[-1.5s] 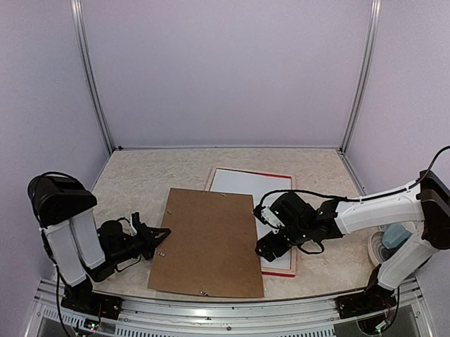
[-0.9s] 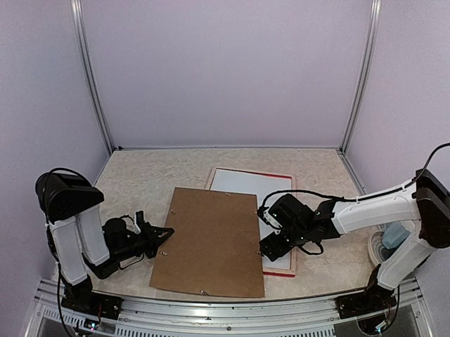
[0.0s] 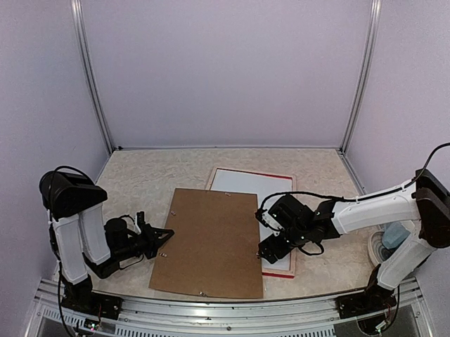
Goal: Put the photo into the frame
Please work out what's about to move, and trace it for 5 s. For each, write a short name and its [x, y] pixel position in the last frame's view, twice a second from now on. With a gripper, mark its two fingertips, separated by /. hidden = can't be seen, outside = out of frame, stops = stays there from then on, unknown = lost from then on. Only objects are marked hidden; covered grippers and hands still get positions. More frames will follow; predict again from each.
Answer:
brown backing board: [211, 241] [211, 241] [211, 241] [211, 241] [211, 241] [212, 241] [214, 240] [216, 238] [218, 236] stops
robot's left gripper: [172, 236]/[172, 235] [172, 236]/[172, 235] [172, 236]/[172, 235] [172, 235]/[172, 234] [173, 235]/[173, 234] [173, 235]/[173, 234] [175, 234]/[175, 233] [177, 228]/[177, 227] [180, 223]/[180, 222] [181, 221]/[181, 220] [181, 216]/[181, 216]
robot's right gripper: [260, 254]/[278, 240] [257, 252]/[277, 237] [259, 213]/[283, 197] [258, 204]/[281, 191] [261, 213]/[282, 198] [258, 215]/[280, 201] [264, 215]/[287, 203] [287, 209]/[311, 203] [289, 212]/[311, 211] [285, 214]/[305, 213] [286, 215]/[299, 215]

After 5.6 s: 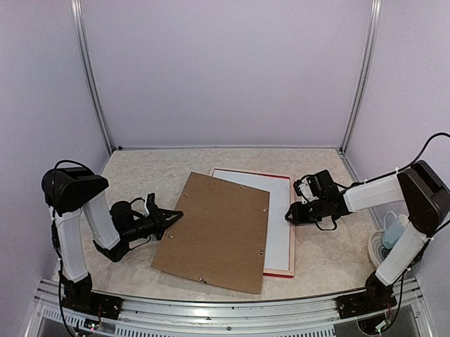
red-edged wooden picture frame with white photo: [247, 220] [234, 223] [229, 225] [227, 228] [225, 230] [224, 231] [224, 232] stops
robot's left gripper: [182, 214]/[182, 214] [182, 214]/[182, 213] [180, 216]/[180, 216] [180, 217]/[180, 216] [182, 217]/[182, 216] [182, 219]/[182, 218] [181, 222]/[181, 221] [178, 223]/[178, 223] stops
robot's right gripper: [285, 218]/[294, 217] [274, 222]/[282, 221] [272, 227]/[280, 226] [272, 232]/[279, 231] [272, 235]/[277, 235] stops

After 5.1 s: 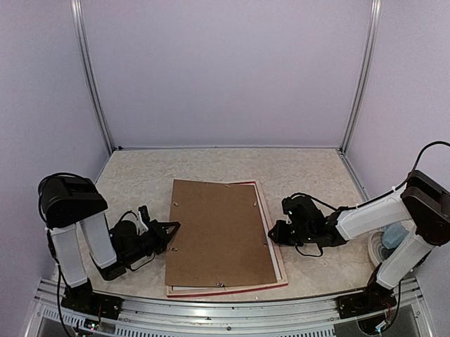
red-edged wooden picture frame with white photo: [221, 233] [221, 233] [221, 233] [221, 233] [220, 233] [220, 233] [219, 233] [217, 233] [214, 233] stops
robot's left gripper: [178, 225]/[178, 225] [181, 226]/[181, 225] [181, 226]/[181, 226] [180, 226]/[181, 225] [180, 222]/[180, 222] [179, 226]/[180, 225] [179, 227]/[180, 225] [177, 225]/[181, 220] [172, 221]/[181, 215] [170, 226]/[183, 219] [168, 224]/[188, 216]
robot's right gripper: [270, 235]/[273, 235] [270, 234]/[273, 235] [267, 235]/[276, 237] [267, 239]/[275, 240] [265, 239]/[274, 241] [265, 239]/[274, 241] [264, 238]/[273, 240] [262, 238]/[271, 240] [258, 240]/[267, 242] stops

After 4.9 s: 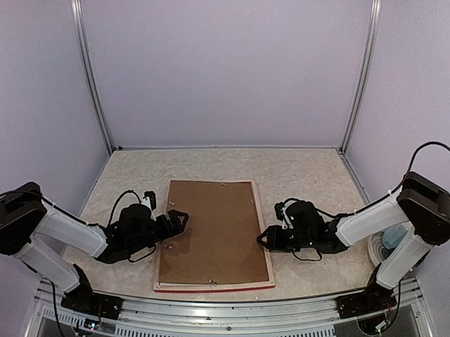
robot's left gripper: [167, 224]/[187, 215] [169, 224]/[191, 217] [167, 219]/[192, 214] [167, 218]/[192, 213] [166, 217]/[193, 215] [165, 218]/[193, 218] [165, 215]/[194, 216] [164, 219]/[193, 219] [163, 220]/[190, 217] [160, 208]/[186, 204] [158, 189]/[183, 183]
robot's right gripper: [257, 240]/[266, 242] [257, 240]/[266, 242] [256, 240]/[265, 242] [256, 240]/[264, 242] [255, 239]/[263, 241] [255, 239]/[263, 241] [255, 239]/[263, 241] [255, 239]/[264, 241] [254, 239]/[264, 241] [252, 236]/[275, 234] [249, 212]/[275, 206]

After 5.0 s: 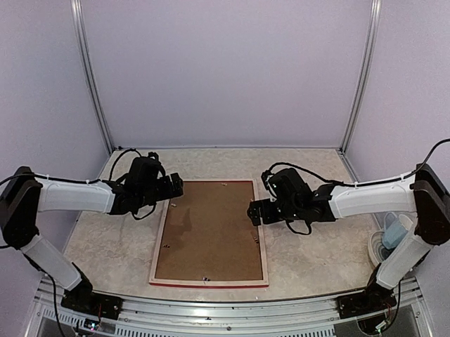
robot's left gripper: [157, 189]/[182, 183] [160, 201]/[183, 198] [155, 200]/[172, 197] [161, 197]/[171, 195] [165, 202]/[174, 201] [168, 209]/[174, 208] [163, 210]/[173, 208] [168, 204]/[180, 202] [169, 207]/[181, 205] [164, 186]/[176, 184] [167, 194]/[178, 193]
robot's right gripper: [249, 212]/[275, 207] [251, 212]/[276, 207] [251, 213]/[275, 209] [251, 215]/[276, 210] [253, 217]/[277, 213] [255, 215]/[279, 212] [257, 220]/[280, 217] stops

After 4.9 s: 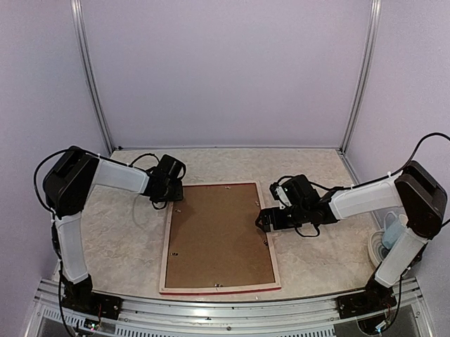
robot's left gripper: [167, 194]/[178, 193] [165, 195]/[177, 194] [166, 207]/[181, 207] [166, 211]/[180, 210] [166, 213]/[178, 212] [163, 209]/[176, 208] [163, 210]/[177, 208] [163, 213]/[175, 212] [165, 212]/[175, 211] stops

